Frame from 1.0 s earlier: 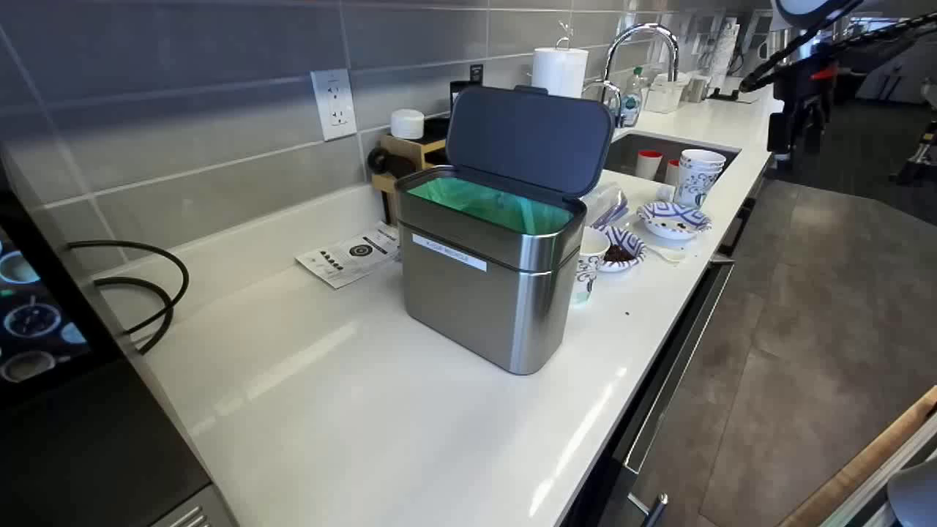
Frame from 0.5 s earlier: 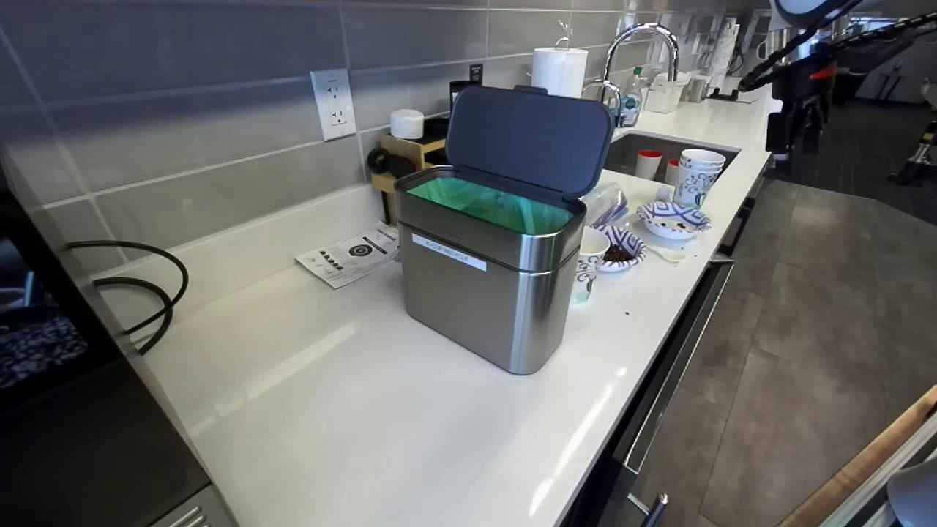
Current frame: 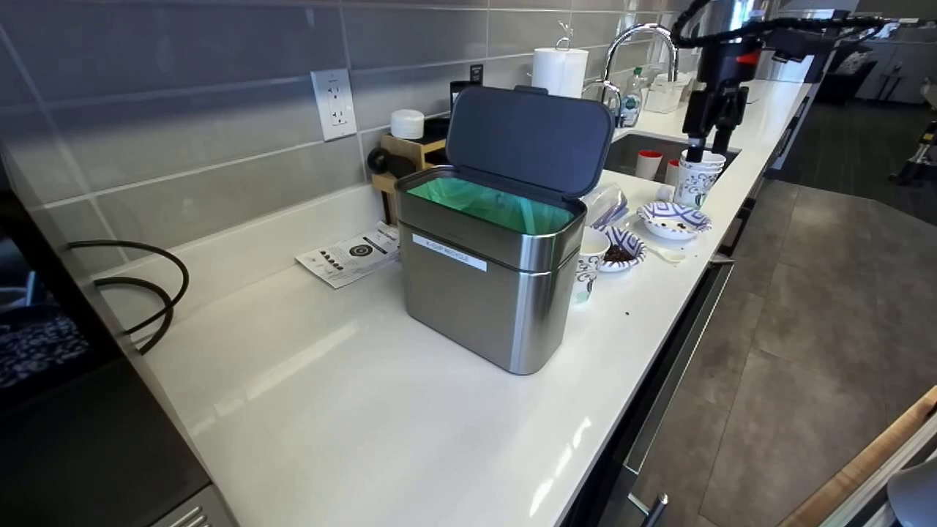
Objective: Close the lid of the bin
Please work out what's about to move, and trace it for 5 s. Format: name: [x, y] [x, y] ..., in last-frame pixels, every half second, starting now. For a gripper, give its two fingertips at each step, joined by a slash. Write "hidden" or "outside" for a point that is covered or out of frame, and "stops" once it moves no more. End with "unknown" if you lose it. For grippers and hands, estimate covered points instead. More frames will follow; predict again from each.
dark grey bin lid: [529, 141] [529, 141] [529, 141] [529, 141] [529, 141] [529, 141] [529, 141] [528, 140] [523, 139] [511, 157] [490, 198]
gripper: [719, 153]/[696, 162] [663, 140]/[649, 136] [634, 139]/[637, 117] [617, 137]/[623, 110] [605, 130]/[607, 95] [570, 104]/[567, 47] [557, 109]/[546, 47] [542, 110]/[527, 43] [525, 111]/[507, 39] [520, 108]/[501, 33] [519, 108]/[501, 28]

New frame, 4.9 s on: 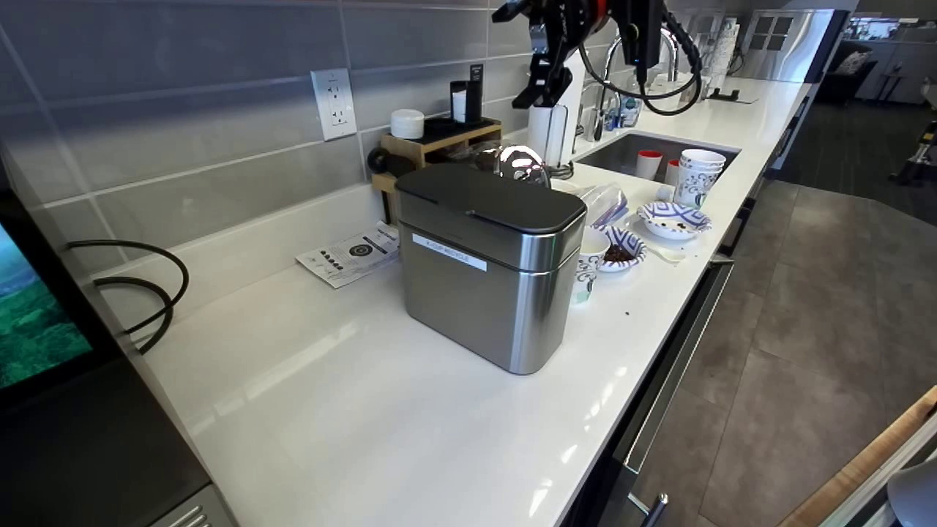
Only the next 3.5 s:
gripper: [520, 107]/[502, 28] [517, 108]/[499, 28] [518, 110]/[501, 32] [504, 101]/[497, 28] [509, 101]/[496, 35] [548, 99]/[530, 46] [561, 101]/[542, 64] [587, 80]/[571, 43]

